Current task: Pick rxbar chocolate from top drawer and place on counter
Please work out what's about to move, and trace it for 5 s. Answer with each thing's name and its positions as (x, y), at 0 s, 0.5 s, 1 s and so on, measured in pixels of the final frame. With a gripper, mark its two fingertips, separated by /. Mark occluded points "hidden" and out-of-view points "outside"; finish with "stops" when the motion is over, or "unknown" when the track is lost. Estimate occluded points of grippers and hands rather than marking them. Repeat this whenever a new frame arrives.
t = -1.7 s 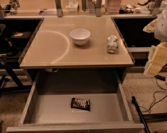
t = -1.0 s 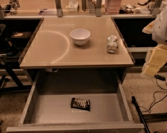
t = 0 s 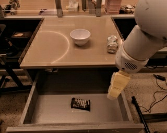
robot gripper with yellow fingers: (111, 98)/(117, 60) (110, 101)/(115, 64) (104, 107)/(110, 72) (98, 112)/(104, 80) (89, 117)/(94, 85) (86, 118)/(91, 86) (84, 117)/(90, 87) (84, 116)/(90, 88) (83, 117)/(89, 90) (82, 118)/(88, 91) (81, 117)/(87, 92)

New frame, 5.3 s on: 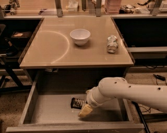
black rxbar chocolate bar: (80, 104) (80, 104) (80, 104) (80, 104) (79, 101) (78, 96) (77, 87) (76, 85) (72, 78) (70, 70) (69, 64)
robot gripper with yellow fingers: (80, 116)/(86, 93) (81, 110)/(84, 99) (81, 108)/(83, 100) (81, 108)/(83, 100) (80, 104)/(82, 96) (79, 97)/(80, 90) (77, 83)/(78, 81) (75, 80)/(76, 78) (71, 73)/(72, 71) (70, 65)/(70, 64) (69, 59)/(70, 58)

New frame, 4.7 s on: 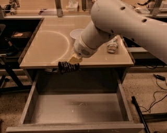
black rxbar chocolate bar: (69, 67) (69, 62) (69, 58) (65, 54) (62, 51) (53, 49) (47, 48) (45, 50) (46, 52) (46, 53) (46, 54)
robot gripper with yellow fingers: (69, 62)/(70, 61) (69, 58)/(70, 56) (69, 53)/(70, 51) (65, 49)/(66, 48) (61, 46)/(62, 45) (53, 44)/(54, 42) (47, 43)/(48, 42) (45, 45)/(46, 44) (47, 47)/(48, 46) (49, 49)/(50, 47) (49, 49)/(50, 47)

